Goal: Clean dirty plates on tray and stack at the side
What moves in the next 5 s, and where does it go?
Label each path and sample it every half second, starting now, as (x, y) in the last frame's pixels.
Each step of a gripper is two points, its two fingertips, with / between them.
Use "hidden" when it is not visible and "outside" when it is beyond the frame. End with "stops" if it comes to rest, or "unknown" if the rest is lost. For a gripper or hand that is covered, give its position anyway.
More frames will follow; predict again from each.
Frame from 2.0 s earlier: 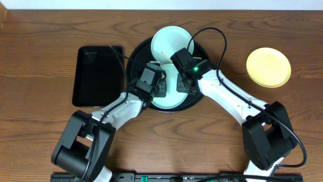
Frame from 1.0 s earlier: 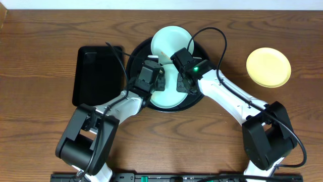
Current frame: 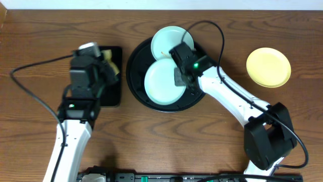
mint green plate: (165, 81) (165, 51) (171, 39) (190, 40) (232, 45) (273, 61) (267, 66) stops
yellow and green sponge: (111, 62) (112, 91) (113, 94) (113, 93) (116, 91) stops
robot's left gripper: (105, 64)/(106, 63) (108, 88)/(110, 88) (110, 91)/(112, 91) (112, 89)/(114, 89) (114, 88)/(116, 88) stops
robot's right gripper: (186, 76)/(186, 76) (193, 40)/(193, 40) (185, 42)/(185, 42) (185, 45)/(185, 45) (262, 49)/(262, 49) (295, 71)/(295, 71) (274, 67)/(289, 77) (211, 32)/(228, 28) (179, 33)/(194, 25) (179, 27)/(191, 19) (184, 37)/(185, 37)

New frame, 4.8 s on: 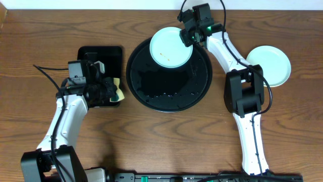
mint green plate: (171, 48) (173, 56) (177, 68) (179, 72) (177, 71) (176, 71) (179, 69) (187, 66) (185, 68) (182, 74) (181, 77)
yellow and green sponge: (117, 90) (117, 90) (117, 90) (117, 90) (117, 90) (117, 90) (116, 88) (120, 75) (136, 71) (154, 72) (163, 74)
robot's left gripper: (115, 88)/(116, 87) (115, 88)/(116, 87) (115, 88)/(116, 87) (115, 88)/(116, 87) (115, 88)/(116, 87) (115, 88)/(116, 87) (114, 85)/(115, 85) (113, 72)/(115, 72) (138, 68)/(140, 68) (156, 68)/(158, 69) (161, 70)/(162, 70)
robot's right gripper: (181, 36)/(186, 33) (187, 42)/(187, 42) (197, 60)/(197, 60) (201, 70)/(201, 70) (197, 71)/(199, 71) (195, 70)/(196, 69) (200, 61)/(200, 61) (208, 59)/(208, 59) (202, 66)/(202, 66) (207, 70)/(207, 70) (203, 76)/(203, 76)

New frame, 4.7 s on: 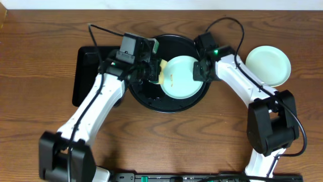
yellow and green sponge: (160, 72) (165, 75) (171, 78) (175, 82) (175, 81) (176, 81) (176, 80) (176, 79) (175, 78) stops
robot's left gripper: (159, 69)/(160, 69) (164, 72)/(166, 72) (174, 75)/(175, 75) (175, 79)/(176, 80) (174, 81)/(175, 81) (173, 81)/(175, 81) (173, 79)/(175, 80) (173, 78)/(174, 78) (173, 75)/(174, 76) stops

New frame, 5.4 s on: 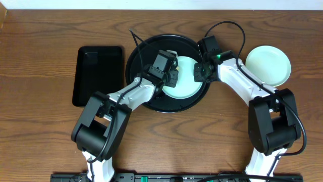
mint green plate: (180, 77) (180, 77) (180, 77) (180, 77) (180, 67) (170, 44) hidden (185, 71) (183, 79) (182, 84) (182, 84)
yellow and green sponge: (173, 75) (171, 70) (169, 65) (161, 40) (126, 55) (105, 72) (114, 71) (142, 64) (166, 66) (176, 75) (176, 81)
robot's left gripper: (171, 73)/(172, 73) (165, 67)/(166, 67) (167, 62)/(168, 62) (166, 45)/(167, 45) (114, 55)/(115, 55) (99, 69)/(100, 69) (110, 68)/(111, 68) (143, 60)/(144, 60) (170, 63)/(171, 63) (173, 71)/(175, 71) (176, 81)/(177, 81)
robot's right gripper: (202, 76)/(202, 76) (202, 76)/(202, 76) (202, 76)/(202, 76) (202, 76)/(202, 76) (202, 73)/(202, 73) (184, 32)/(184, 32) (183, 37)/(183, 37) (206, 53)/(206, 53) (202, 73)/(202, 73) stops

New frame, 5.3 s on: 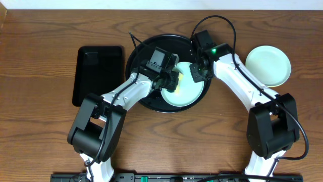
yellow and green sponge: (175, 82) (171, 79) (170, 72) hidden hidden (168, 78) (167, 81) (155, 70) (141, 60) hidden hidden
robot's left gripper: (175, 80)/(176, 81) (169, 77)/(170, 77) (166, 69)/(167, 69) (156, 57)/(157, 57) (160, 62)/(162, 63) (170, 77)/(171, 77) (168, 82)/(169, 82) (153, 67)/(153, 67) (135, 55)/(136, 54) (157, 69)/(158, 69) (159, 73)/(160, 73)

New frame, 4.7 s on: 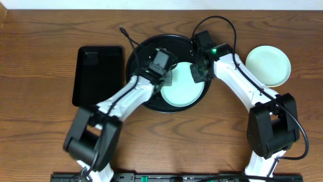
mint green plate: (182, 84) (182, 84) (182, 84) (182, 84) (182, 84) (183, 80) (182, 73) (171, 43) (180, 44) (226, 49) (275, 55)
yellow and green sponge: hidden hidden (150, 57) hidden (155, 61) hidden hidden (105, 71) (107, 75) (100, 78) (100, 80)
robot's left gripper: (160, 74)/(161, 74) (158, 70)/(159, 70) (152, 61)/(153, 61) (160, 71)/(161, 72) (159, 70)/(160, 70) (143, 54)/(144, 54) (114, 62)/(116, 62) (104, 69)/(104, 69) (104, 72)/(105, 72) (97, 76)/(99, 75) (98, 78)/(99, 77)
robot's right gripper: (202, 75)/(202, 75) (202, 75)/(202, 75) (202, 75)/(202, 75) (202, 75)/(202, 75) (202, 75)/(202, 75) (202, 75)/(202, 75) (202, 61)/(202, 61) (189, 45)/(189, 45) (192, 44)/(192, 44) (263, 50)/(263, 50) (303, 65)/(303, 65)

